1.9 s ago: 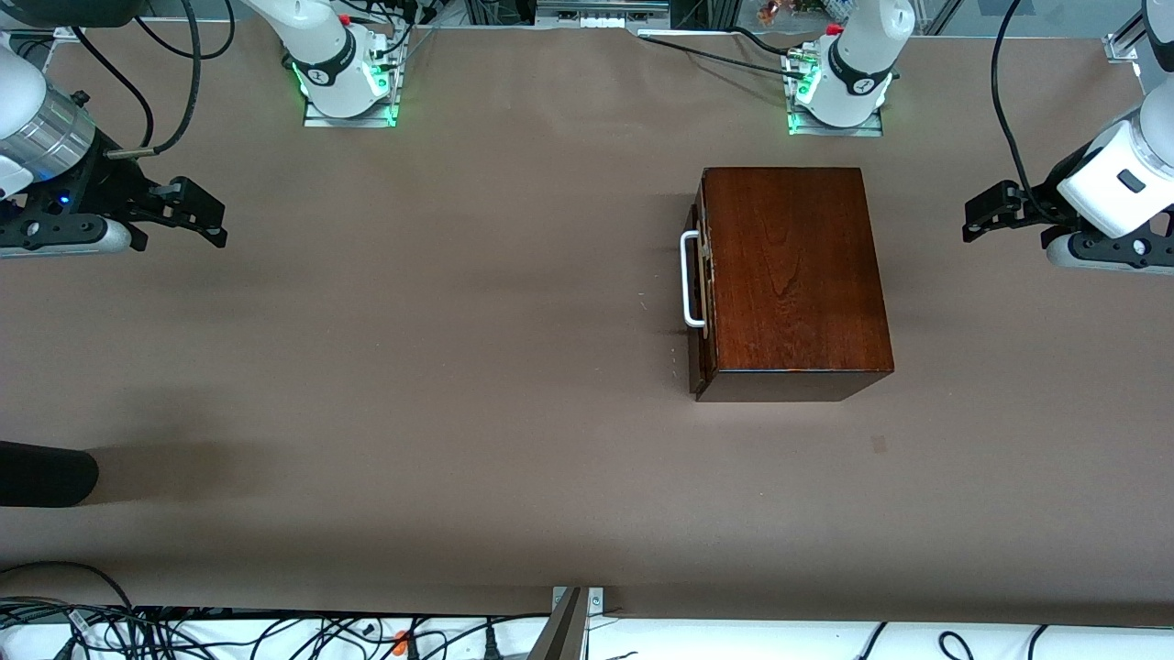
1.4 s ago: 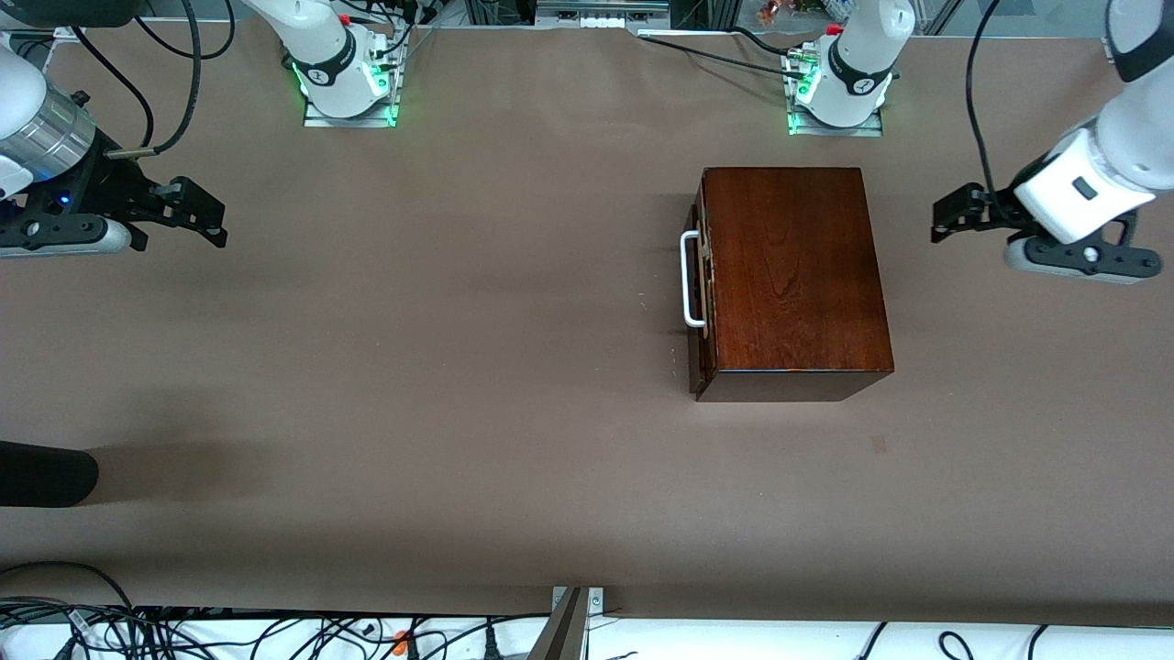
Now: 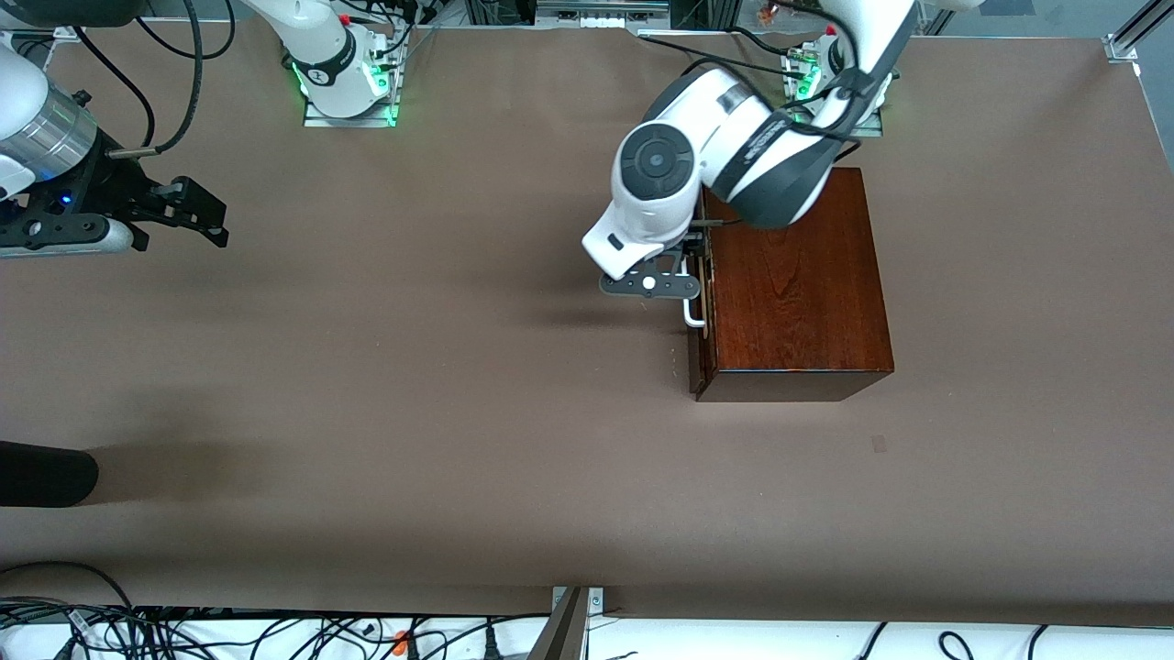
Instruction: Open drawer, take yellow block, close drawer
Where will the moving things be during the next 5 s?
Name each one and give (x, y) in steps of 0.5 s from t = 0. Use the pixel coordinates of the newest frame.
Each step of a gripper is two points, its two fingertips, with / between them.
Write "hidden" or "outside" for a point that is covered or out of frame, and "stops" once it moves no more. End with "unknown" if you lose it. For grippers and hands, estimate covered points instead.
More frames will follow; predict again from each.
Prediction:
wooden drawer with white handle: (767, 282) (767, 282) (767, 282) (765, 282) (742, 282) (713, 282) (704, 282) (692, 282) stops
robot's left gripper: (621, 251)/(678, 254) (627, 278)/(680, 279) (636, 280)/(687, 278) (635, 281)/(685, 278) (621, 288)/(672, 284) (575, 282)/(626, 282) (568, 283)/(619, 282) (559, 284)/(611, 282) (658, 269)/(723, 267) (858, 270)/(932, 275) (967, 251)/(1041, 260)
robot's right gripper: (149, 245)/(222, 241) (149, 245)/(222, 241) (148, 244)/(221, 241) (148, 244)/(221, 241) (148, 244)/(221, 241) (148, 244)/(221, 241) (147, 244)/(220, 241) (145, 244)/(218, 242) (156, 257)/(227, 255) (268, 274)/(332, 247) (490, 258)/(530, 211)

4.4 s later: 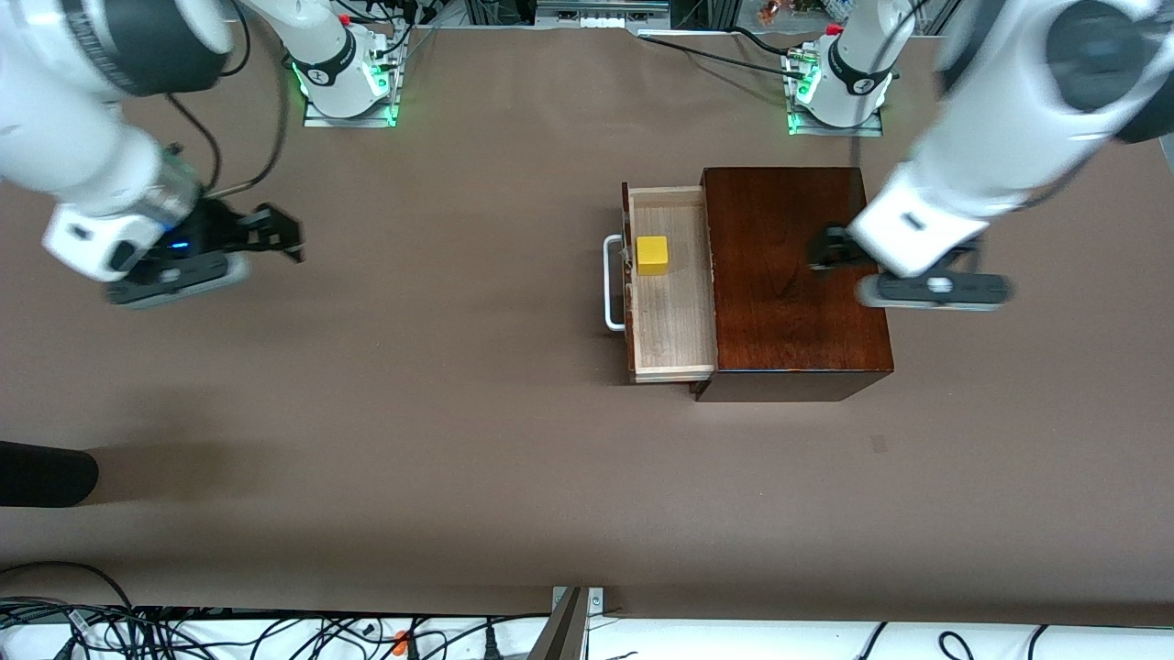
yellow block: (651, 255) (651, 255) (651, 255) (651, 255) (651, 255) (651, 255) (651, 255) (651, 253) (620, 259) (500, 289) (380, 319)
robot's left gripper: (825, 272)/(898, 275) (963, 256)/(1038, 266) (963, 244)/(1036, 254) (963, 242)/(1036, 252) (958, 251)/(1030, 261) (957, 251)/(1030, 261) (957, 251)/(1030, 261) (957, 250)/(1030, 261) (957, 250)/(1029, 261) (956, 250)/(1028, 261) (895, 219)/(962, 238)
robot's right gripper: (235, 274)/(301, 255) (447, 260)/(494, 216) (601, 248)/(621, 197) (648, 278)/(655, 229) (651, 280)/(653, 232) (653, 274)/(654, 227) (649, 276)/(650, 233) (650, 273)/(651, 245) (641, 257)/(645, 228) (524, 293)/(541, 260) (359, 331)/(390, 299)

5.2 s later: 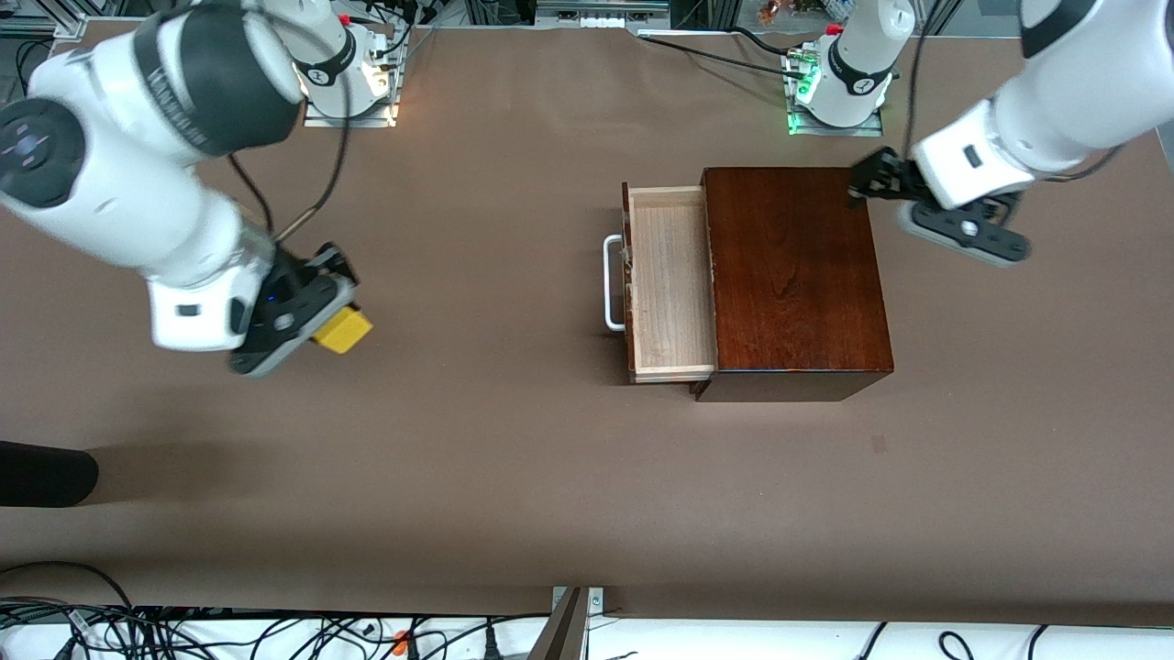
wooden drawer with white handle: (692, 282) (692, 282) (693, 282) (699, 282) (705, 282) (720, 282) (747, 282) (764, 282) stops
yellow block: (341, 328) (321, 339) (306, 348) (312, 348) stops
robot's left gripper: (851, 202)/(915, 227) (718, 186)/(764, 233) (585, 245)/(602, 300) (578, 260)/(570, 310) (613, 262)/(602, 311) (649, 258)/(641, 308) (662, 256)/(656, 308) (684, 261)/(680, 313) (681, 262)/(684, 315) (721, 248)/(760, 299) (872, 281)/(945, 307)
robot's right gripper: (320, 334)/(352, 306) (270, 343)/(303, 328) (284, 348)/(314, 341) (304, 349)/(332, 347) (290, 353)/(335, 350) (251, 324)/(309, 317) (194, 262)/(262, 250) (188, 267)/(257, 253) (125, 259)/(199, 248) (132, 260)/(206, 249) (138, 261)/(212, 249)

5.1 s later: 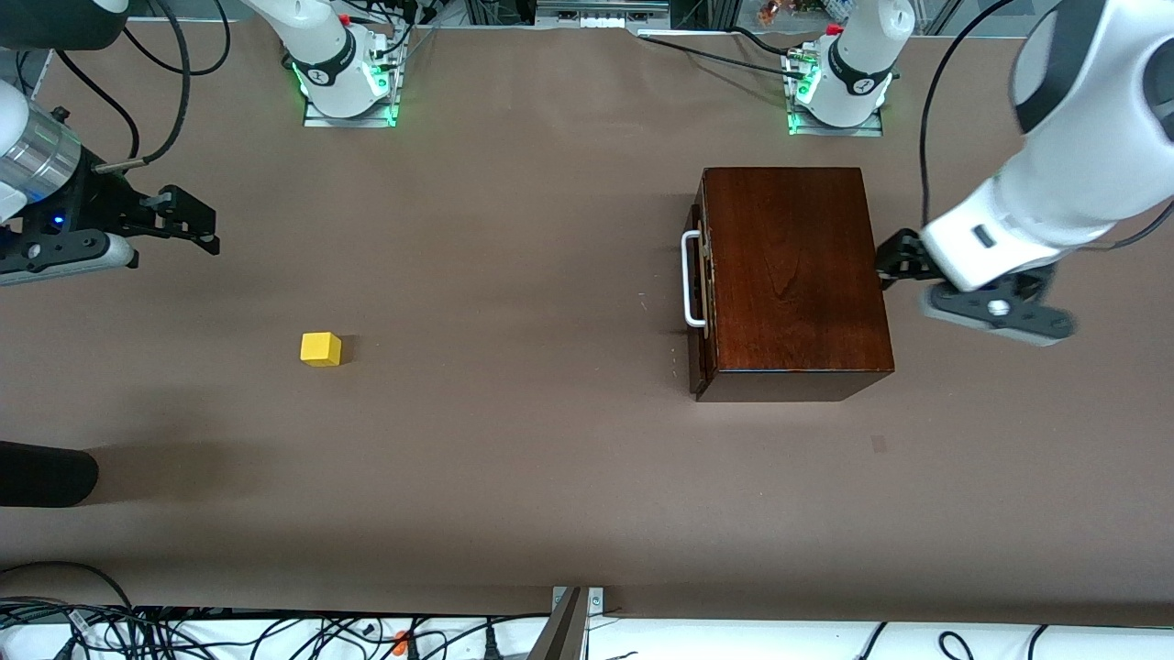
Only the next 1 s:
robot's left gripper: (888, 283)/(963, 301) (939, 253)/(1013, 256) (935, 238)/(1007, 239)

